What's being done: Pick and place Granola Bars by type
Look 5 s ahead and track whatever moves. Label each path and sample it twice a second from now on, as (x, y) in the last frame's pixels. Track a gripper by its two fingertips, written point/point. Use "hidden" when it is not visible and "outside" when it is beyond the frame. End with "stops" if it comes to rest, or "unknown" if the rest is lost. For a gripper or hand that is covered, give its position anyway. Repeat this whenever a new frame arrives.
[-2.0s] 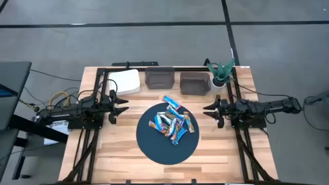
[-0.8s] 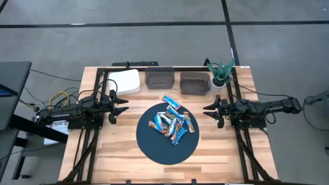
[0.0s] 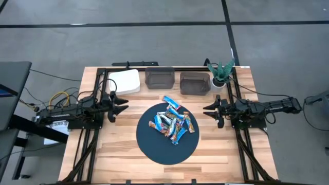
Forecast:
orange and blue granola bar: (189, 122) (189, 122) (189, 122) (189, 122) (189, 122) (189, 122) (189, 122) (189, 122) (189, 122) (189, 122) (187, 109)
robot's left gripper: (129, 102)/(129, 107) (127, 96)/(127, 97) (123, 89)/(122, 88) (121, 87)/(120, 85) (122, 87)/(121, 86) (125, 92)/(124, 91) (128, 98)/(128, 100) (133, 106)/(133, 110) (133, 112)/(133, 116) stops
robot's right gripper: (203, 113)/(203, 109) (203, 113)/(203, 109) (206, 106)/(204, 104) (211, 92)/(210, 91) (196, 96)/(197, 94) (189, 111)/(192, 108) (188, 122)/(194, 117) (187, 124)/(193, 120) (186, 124)/(190, 121) (188, 124)/(189, 122) (187, 114)/(188, 112)

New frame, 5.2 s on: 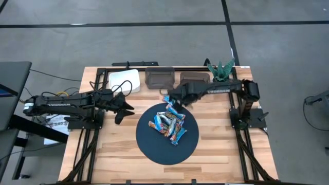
orange and blue granola bar: (186, 100) (193, 83) (193, 83) (192, 86) stops
blue granola bar: (175, 113) (175, 113) (175, 113) (175, 113) (175, 113) (175, 113) (175, 113) (176, 113) (177, 111) (173, 103) (183, 91)
robot's right gripper: (186, 98)/(187, 97) (197, 79)/(199, 78) (195, 82)/(197, 80) (183, 94)/(187, 90) (175, 112)/(177, 107) (175, 117)/(177, 113) (175, 113)/(175, 111) (175, 116)/(175, 116) (176, 114)/(176, 114) (171, 103)/(171, 103) (177, 90)/(177, 90)

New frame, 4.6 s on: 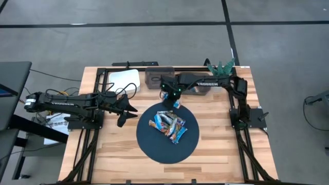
blue granola bar: (172, 101) (186, 89) (196, 81) (192, 88) stops
robot's left gripper: (138, 112)/(138, 116) (138, 111)/(138, 116) (138, 111)/(138, 115) (138, 110)/(138, 114) (138, 110)/(138, 114) (139, 117)/(139, 121) (146, 124)/(146, 129) (153, 122)/(153, 126) (153, 124)/(153, 129) (152, 127)/(152, 129) (150, 131)/(150, 132)
robot's right gripper: (170, 101)/(170, 101) (180, 86)/(180, 86) (195, 79)/(195, 79) (192, 83)/(194, 80) (186, 100)/(187, 97) (185, 124)/(185, 121) (187, 128)/(187, 125) (189, 124)/(189, 121) stops

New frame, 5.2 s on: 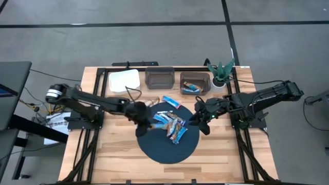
orange and blue granola bar: (159, 126) (169, 100) (170, 94) (174, 94) (176, 94) (177, 92) (183, 86) (193, 87) stops
robot's left gripper: (152, 124)/(152, 125) (163, 104)/(163, 105) (165, 100)/(166, 100) (171, 100)/(172, 101) (171, 100)/(172, 100) (169, 95)/(171, 99) (168, 96)/(169, 100) (169, 101)/(169, 105) (169, 101)/(169, 105) (167, 106)/(168, 111) (156, 119)/(157, 125)
robot's right gripper: (189, 124)/(189, 121) (180, 109)/(181, 106) (178, 95)/(179, 91) (172, 93)/(172, 88) (173, 92)/(173, 92) (173, 92)/(173, 91) (180, 80)/(180, 80) (195, 76)/(196, 75) (194, 77)/(199, 75) (186, 96)/(188, 94) (195, 124)/(196, 119)

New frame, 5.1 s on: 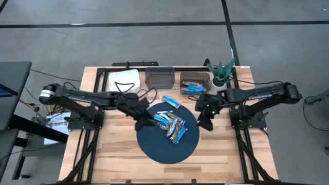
robot's left gripper: (153, 118)/(154, 124) (142, 111)/(143, 117) (143, 106)/(144, 113) (145, 106)/(146, 113) (153, 107)/(155, 113) (159, 111)/(161, 116) (160, 112)/(162, 116) (162, 113)/(165, 117) (164, 114)/(166, 117) (164, 114)/(165, 117) (166, 114)/(168, 117)
robot's right gripper: (197, 126)/(198, 121) (199, 115)/(200, 111) (187, 112)/(188, 109) (179, 112)/(180, 110) (178, 111)/(180, 108) (178, 111)/(179, 108) (181, 109)/(182, 106) (184, 108)/(185, 105) stops

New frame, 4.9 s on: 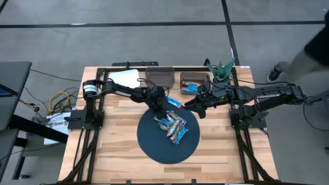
blue and silver granola bar: (162, 120) (162, 121) (163, 121) (172, 104) (172, 89) (173, 85) (174, 85) (174, 85) (179, 84) (189, 88) (193, 104)
robot's left gripper: (166, 114)/(167, 118) (166, 117)/(167, 118) (167, 117)/(167, 117) (167, 99)/(168, 99) (163, 87)/(163, 87) (165, 83)/(165, 83) (165, 83)/(165, 83) (166, 83)/(166, 83) (164, 77)/(164, 79) stops
robot's right gripper: (184, 108)/(185, 105) (184, 108)/(185, 105) (184, 107)/(185, 104) (183, 106)/(184, 103) (183, 92)/(185, 91) (180, 86)/(183, 85) (172, 86)/(173, 85) (172, 85)/(172, 84) (174, 84)/(174, 84) (196, 77)/(197, 77) (197, 76)/(200, 75)

